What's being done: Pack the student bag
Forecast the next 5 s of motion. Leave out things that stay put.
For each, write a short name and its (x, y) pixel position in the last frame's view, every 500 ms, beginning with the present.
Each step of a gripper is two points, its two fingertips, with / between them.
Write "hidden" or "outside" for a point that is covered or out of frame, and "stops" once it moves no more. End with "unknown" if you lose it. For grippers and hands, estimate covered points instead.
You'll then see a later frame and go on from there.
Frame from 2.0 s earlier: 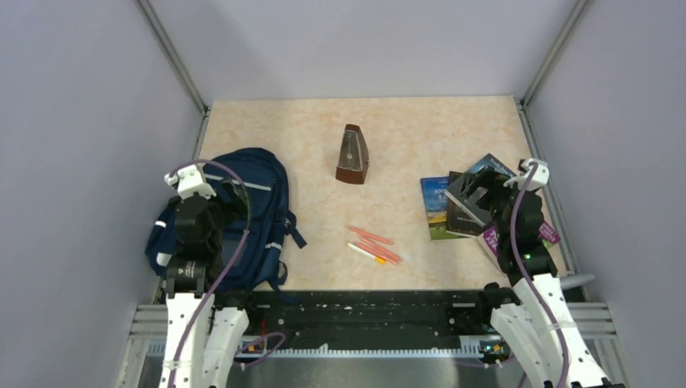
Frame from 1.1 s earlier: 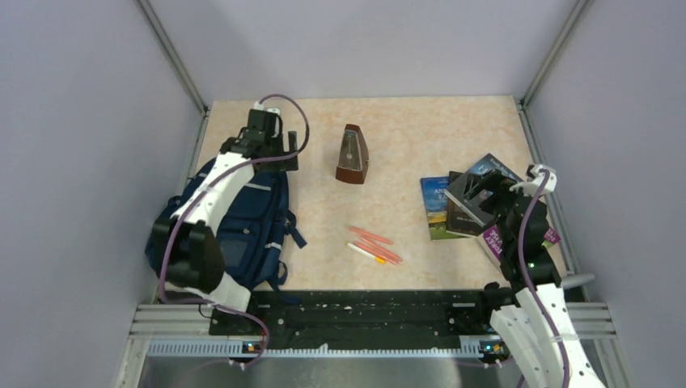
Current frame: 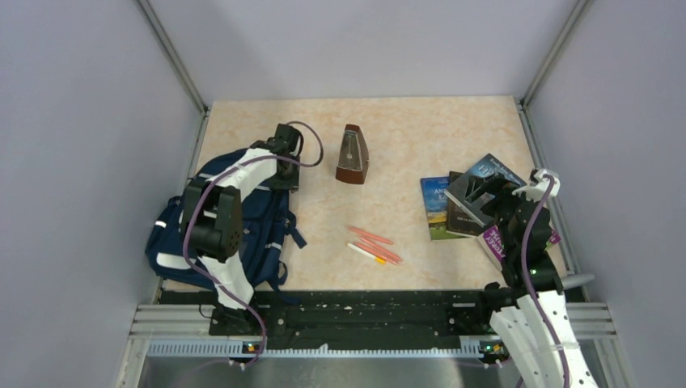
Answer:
navy blue backpack: (225, 220) (229, 213) (254, 218) (273, 228) (284, 233) (289, 236) stops
robot's left gripper: (278, 192)/(288, 193) (279, 180)/(279, 180) (299, 194)/(299, 194) (323, 227)/(323, 227) (338, 240)/(340, 242) (304, 197)/(328, 212) (268, 191)/(297, 195) (267, 192)/(296, 196) (267, 193)/(296, 197) (267, 193)/(296, 197) (275, 194)/(302, 200)
robot's right gripper: (472, 175)/(500, 186) (470, 175)/(498, 186) (443, 181)/(468, 185) (405, 191)/(427, 192) (384, 214)/(404, 209) (363, 261)/(377, 244) (336, 267)/(349, 257) (323, 298)/(330, 288) (321, 288)/(328, 280) (314, 283)/(320, 275) (318, 282)/(319, 280)

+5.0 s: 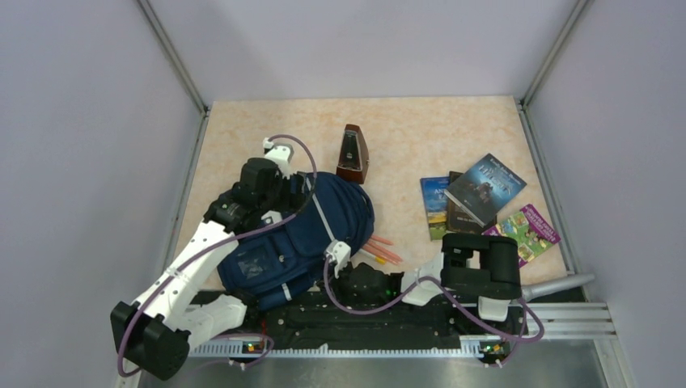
robot's left gripper: (273, 194)/(301, 200) (298, 210)/(322, 218) (307, 253)/(327, 256) (317, 255)/(336, 262) (321, 247)/(340, 258) (321, 242)/(339, 252) (314, 235)/(335, 243) (312, 235)/(334, 243) (321, 244)/(342, 257) (332, 242)/(348, 252) (344, 245)/(344, 245)
robot's right gripper: (317, 282)/(319, 279) (323, 283)/(323, 283) (330, 279)/(330, 279) (339, 271)/(339, 271) (350, 255)/(350, 255) (357, 262)/(362, 258) (334, 273)/(348, 259) (340, 260)/(340, 260) (349, 254)/(349, 254) (356, 253)/(356, 253) (365, 239)/(365, 239)

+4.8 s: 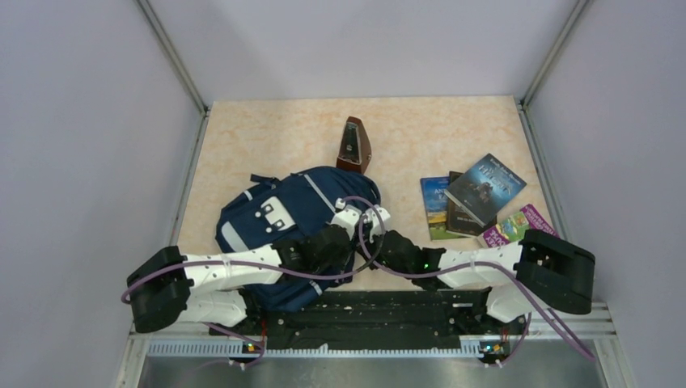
navy blue backpack: (295, 233) (293, 232) (281, 230) (275, 229) (283, 234) (288, 236) (288, 236) (288, 235) (284, 226) (280, 211) (279, 208)
robot's left gripper: (341, 244)/(345, 246) (338, 244)/(338, 244) (318, 239)/(318, 239) (302, 231)/(326, 237) (328, 211)/(351, 217) (343, 218)/(357, 222) (354, 223)/(354, 223) (339, 227)/(339, 227) (317, 221)/(317, 221) (297, 208)/(298, 208) (307, 215)/(327, 222)
robot's right gripper: (359, 247)/(359, 247) (373, 225)/(373, 225) (362, 200)/(362, 200) (352, 203)/(352, 203) (359, 217)/(359, 217) (364, 218)/(364, 218) (367, 210)/(367, 210) (354, 191)/(354, 191) (351, 189)/(351, 189) (355, 195)/(355, 195) (351, 222)/(351, 222)

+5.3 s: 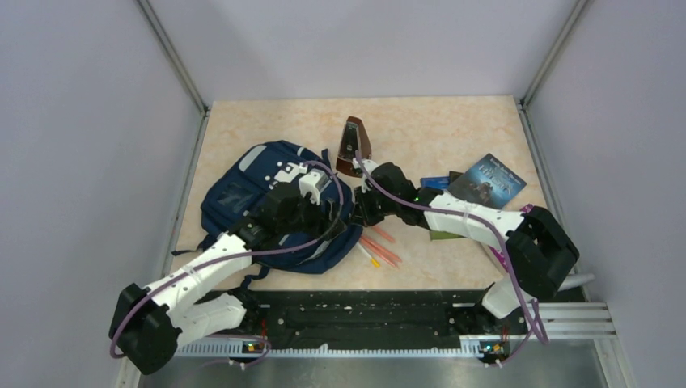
navy blue backpack: (279, 209) (281, 210) (283, 215) (281, 222) (278, 221) (278, 213) (275, 209) (269, 202) (266, 199) stops
robot's left gripper: (326, 219)/(344, 226) (342, 225)/(342, 225) (333, 226)/(333, 226) (294, 215)/(294, 215) (261, 186)/(261, 186) (266, 181)/(266, 181) (278, 175)/(278, 175) (281, 181)/(281, 181) stops
robot's right gripper: (351, 221)/(351, 221) (353, 222)/(353, 222) (362, 210)/(362, 210) (349, 197)/(349, 197) (339, 186)/(339, 186) (329, 170)/(329, 170) (323, 176)/(340, 168) (379, 182)/(404, 176) (459, 200)/(491, 210) (481, 224)/(508, 236) (484, 232)/(502, 239)

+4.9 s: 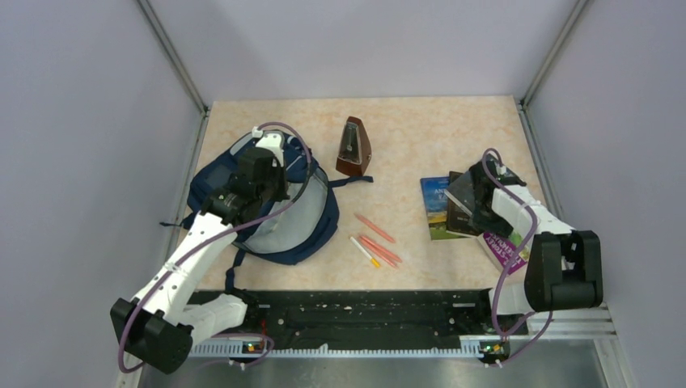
purple and green book: (520, 237) (520, 239) (516, 238) (496, 231) (474, 224) (473, 222) (472, 222) (471, 222) (470, 218) (466, 204) (461, 188)
dark blue hardcover book: (486, 189) (486, 189) (485, 188) (485, 187) (486, 182) (487, 181) (487, 181) (487, 181) (487, 177) (488, 170) (488, 170)
robot's right gripper: (484, 232)/(502, 239) (489, 234)/(497, 237) (489, 235)/(489, 235) (472, 212)/(472, 212) (446, 196)/(450, 198) (454, 207)/(473, 230) (463, 227)/(476, 253) (461, 227)/(471, 253) (463, 225)/(467, 235) (470, 217)/(473, 222) (468, 188)/(473, 191)

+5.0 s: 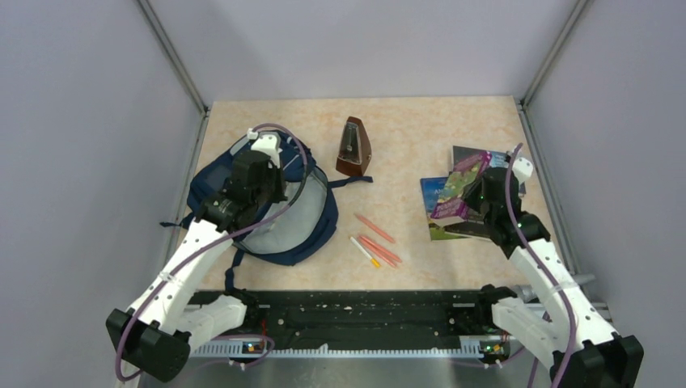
purple and green book: (461, 187) (440, 195) (419, 208) (407, 208) (397, 208) (389, 208) (389, 203) (383, 197) (321, 221) (315, 224) (290, 213)
robot's left gripper: (279, 185)/(279, 185) (278, 185)/(278, 185) (278, 185)/(278, 185) (278, 185)/(278, 185) (278, 185)/(278, 185) (279, 186)/(279, 186) (278, 185)/(278, 185) (277, 179)/(277, 179) (277, 175)/(277, 175) stops
robot's right gripper: (467, 187)/(472, 190) (445, 189)/(451, 190) (420, 202)/(425, 202) (413, 202)/(418, 202) (402, 204)/(411, 204) (390, 206)/(403, 206) (400, 199)/(405, 199) (389, 192)/(394, 191) (322, 216)/(326, 215) (323, 223)/(327, 223) (285, 197)/(289, 198)

